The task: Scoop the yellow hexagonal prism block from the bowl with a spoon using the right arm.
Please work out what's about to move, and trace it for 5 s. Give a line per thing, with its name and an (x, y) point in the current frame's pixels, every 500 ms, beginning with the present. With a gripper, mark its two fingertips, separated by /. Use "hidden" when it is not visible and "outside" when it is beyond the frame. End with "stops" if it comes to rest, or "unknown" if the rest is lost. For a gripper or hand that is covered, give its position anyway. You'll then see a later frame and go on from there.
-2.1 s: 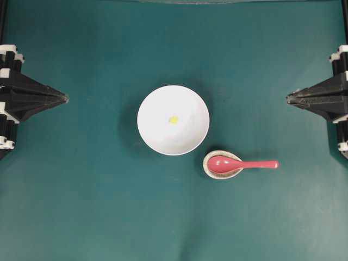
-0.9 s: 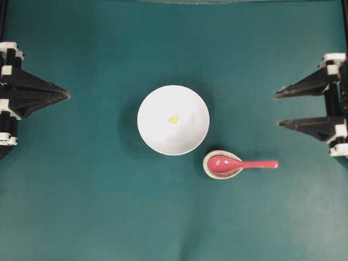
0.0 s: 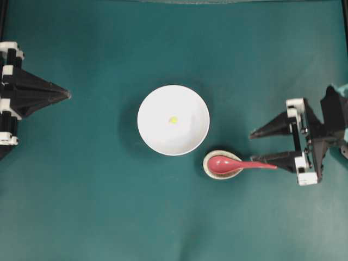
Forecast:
red spoon: (239, 164) (239, 164) (239, 164) (239, 164) (239, 164) (239, 164) (238, 163) (236, 160) (230, 146) (220, 135) (211, 125)
robot's right gripper: (258, 164)/(254, 129) (254, 176)/(252, 143) (254, 178)/(253, 146) (255, 179)/(254, 147) (256, 177)/(255, 146) (256, 174)/(255, 151) (254, 172)/(254, 154) (254, 171)/(253, 151) (249, 155)/(249, 135) (238, 142)/(238, 123) (233, 131)/(234, 112)

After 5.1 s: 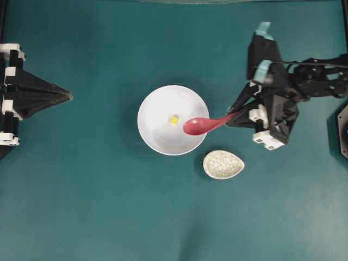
red spoon: (209, 123) (205, 121) (201, 119) (200, 119) (194, 120) (185, 119) (181, 118) (177, 117) (174, 116) stops
yellow hexagonal prism block: (173, 120) (173, 120) (173, 120) (173, 120) (171, 119) (164, 118) (159, 117) (156, 115) (153, 113) (153, 116) (152, 117)
robot's right gripper: (230, 129)/(231, 110) (215, 124)/(219, 107) (214, 121)/(219, 104) (211, 125)/(215, 108) (203, 123)/(208, 106) (196, 123)/(200, 106) (186, 120)/(190, 103) (184, 119)/(188, 102) (182, 119)/(186, 102) (186, 121)/(190, 104) (187, 124)/(190, 108)

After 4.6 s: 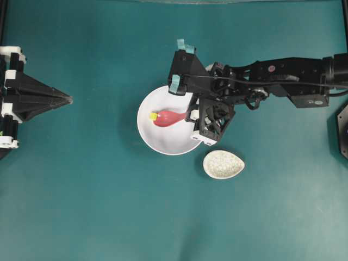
red spoon: (175, 117) (174, 118) (170, 114) (168, 113) (168, 113) (171, 113) (173, 114) (174, 115) (170, 114) stops
yellow hexagonal prism block: (153, 116) (151, 117) (145, 113) (142, 110) (142, 110) (144, 111) (147, 113) (148, 114) (154, 115) stops

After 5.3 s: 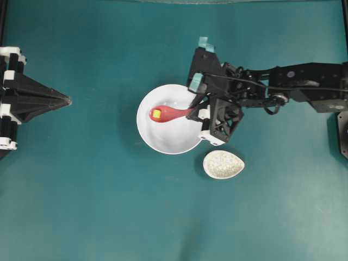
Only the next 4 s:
red spoon: (172, 113) (179, 110) (186, 112) (189, 112) (189, 111) (187, 109) (187, 110) stops
yellow hexagonal prism block: (157, 114) (162, 110) (169, 112) (172, 112) (172, 111) (170, 109) (170, 110) (170, 111) (171, 112)
robot's right gripper: (188, 120)/(192, 103) (196, 118)/(200, 100) (207, 122)/(210, 104) (211, 122)/(214, 103) (209, 119)/(212, 101) (209, 119)/(212, 100) (209, 119)/(213, 101) (209, 120)/(212, 102) (211, 122)/(214, 103)

